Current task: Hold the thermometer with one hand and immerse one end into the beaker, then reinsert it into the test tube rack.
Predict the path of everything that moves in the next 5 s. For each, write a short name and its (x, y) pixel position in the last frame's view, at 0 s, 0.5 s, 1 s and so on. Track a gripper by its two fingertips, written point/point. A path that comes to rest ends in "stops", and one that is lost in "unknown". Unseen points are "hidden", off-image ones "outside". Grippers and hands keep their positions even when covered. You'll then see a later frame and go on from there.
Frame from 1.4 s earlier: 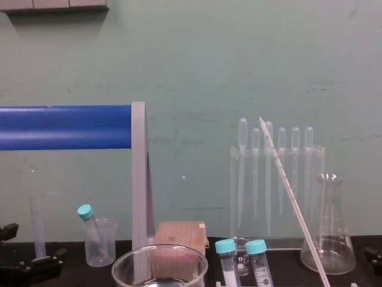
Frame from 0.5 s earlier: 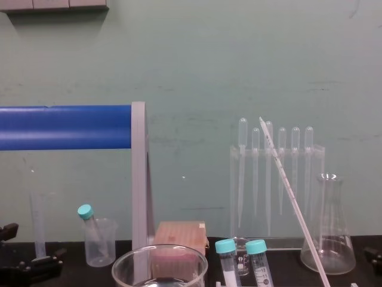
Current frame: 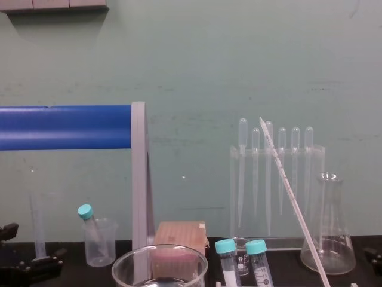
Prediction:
right gripper: (366, 253)/(381, 233) (366, 220)/(381, 204) (366, 187)/(381, 174) (338, 130)/(372, 122) (279, 118)/(327, 112) (264, 130)/(307, 128) (251, 149)/(289, 147) (243, 164)/(279, 161) (240, 167)/(276, 164) (244, 167)/(274, 164) (253, 166)/(269, 165)

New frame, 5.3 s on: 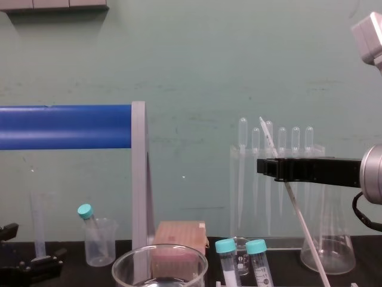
glass thermometer: (305, 231) (306, 219) (307, 207) (303, 136) (273, 99) (225, 94) (177, 90) (165, 137) (155, 176) (154, 181) (154, 181)
right gripper: (259, 166)/(265, 165) (264, 152)/(269, 152) (269, 139)/(273, 139) (276, 63)/(280, 64) (251, 20)/(255, 21) (205, 10)/(209, 11) (159, 0)/(163, 0) (143, 49)/(148, 51) (127, 108)/(132, 109) (125, 113)/(130, 114) (126, 112)/(130, 113)

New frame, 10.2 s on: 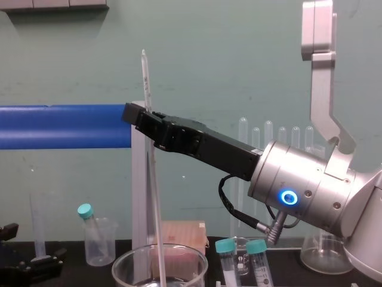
glass thermometer: (155, 180) (155, 179) (171, 134) (199, 60) (315, 55) (349, 124) (341, 154) (332, 180) (329, 206) (330, 217) (330, 218)
right gripper: (126, 112)/(131, 112) (126, 111)/(131, 112) (145, 69)/(149, 70) (175, 0)/(180, 0) (289, 0)/(294, 0) (324, 39)/(329, 41) (315, 72)/(319, 73) (304, 101)/(308, 102) (298, 130)/(303, 131) (298, 142)/(302, 142) (297, 143)/(303, 143)

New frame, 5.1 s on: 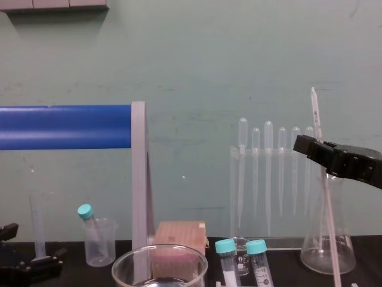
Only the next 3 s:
glass thermometer: (329, 218) (310, 229) stops
right gripper: (297, 143)/(303, 143) (285, 141)/(308, 142) (279, 141)/(315, 142) (327, 152)/(357, 151) (361, 173)/(381, 169) (371, 210)/(381, 201) (377, 233)/(381, 220)

